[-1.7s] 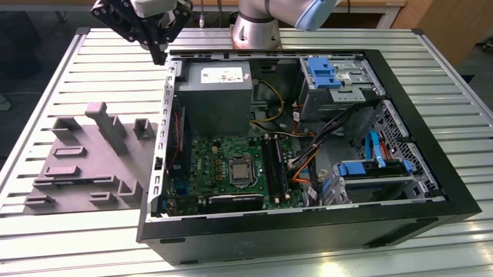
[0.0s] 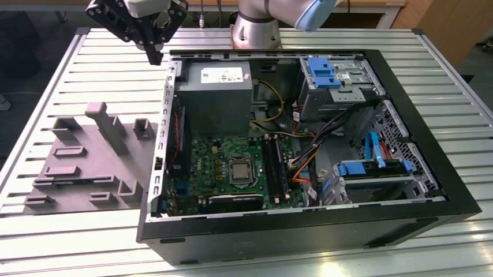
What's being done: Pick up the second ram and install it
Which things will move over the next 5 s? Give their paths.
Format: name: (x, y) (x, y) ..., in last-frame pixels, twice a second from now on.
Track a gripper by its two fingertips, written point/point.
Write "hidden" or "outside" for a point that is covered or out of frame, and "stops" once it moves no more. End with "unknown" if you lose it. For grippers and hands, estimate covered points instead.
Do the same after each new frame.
gripper: (158, 66)/(157, 66) (157, 66)/(156, 66) (156, 66)/(155, 66) (155, 66)/(154, 66) (154, 66)/(153, 66) (153, 66)/(153, 66) (152, 66)/(152, 66) (151, 66)/(151, 66) stops

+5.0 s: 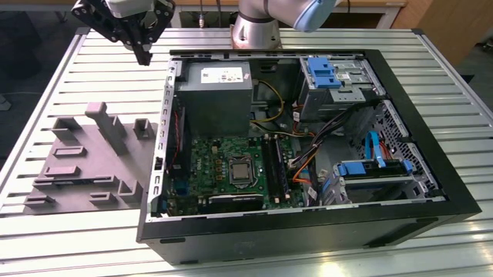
gripper: (148, 66)/(147, 66) (146, 66)/(146, 66) (145, 66)/(145, 66) (144, 66)/(144, 66) (144, 66)/(143, 66) (143, 66)/(142, 66) (142, 66)/(141, 66) (141, 66)/(140, 66) stops

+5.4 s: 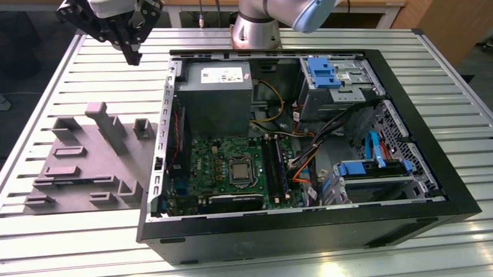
gripper: (136, 66)/(136, 66) (135, 66)/(135, 66) (134, 66)/(134, 66) (133, 66)/(133, 66) (133, 66)/(132, 66) (132, 66)/(131, 66) (130, 66)/(130, 66) (129, 67)/(128, 67) stops

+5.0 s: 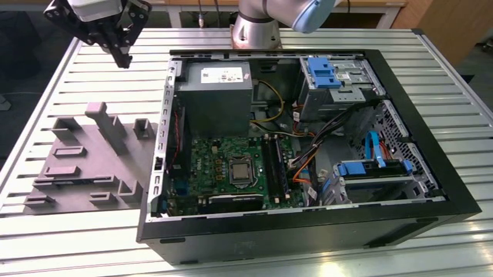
gripper: (126, 69)/(126, 69) (125, 69)/(125, 69) (124, 70)/(124, 70) (123, 71)/(123, 71) (122, 72)/(122, 72) (121, 73)/(121, 73) (120, 73)/(120, 73) (119, 74)/(119, 74) (118, 75)/(117, 75) stops

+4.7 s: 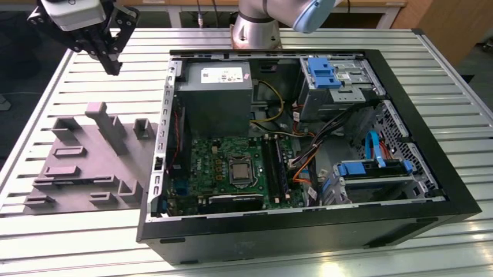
gripper: (116, 76)/(116, 76) (114, 77)/(114, 77) (113, 77)/(112, 77) (111, 78)/(111, 78) (110, 78)/(109, 78) (108, 79)/(108, 79) (107, 79)/(106, 79) (105, 79)/(105, 79) (103, 80)/(103, 80) stops

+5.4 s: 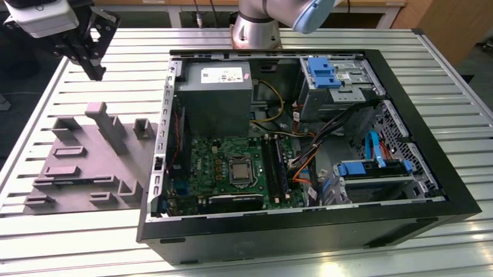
gripper: (99, 81)/(99, 81) (98, 82)/(97, 82) (96, 82)/(96, 82) (95, 83)/(94, 83) (93, 83)/(92, 83) (91, 84)/(91, 84) (89, 85)/(89, 85) (87, 85)/(87, 85) (85, 86)/(85, 86) stops

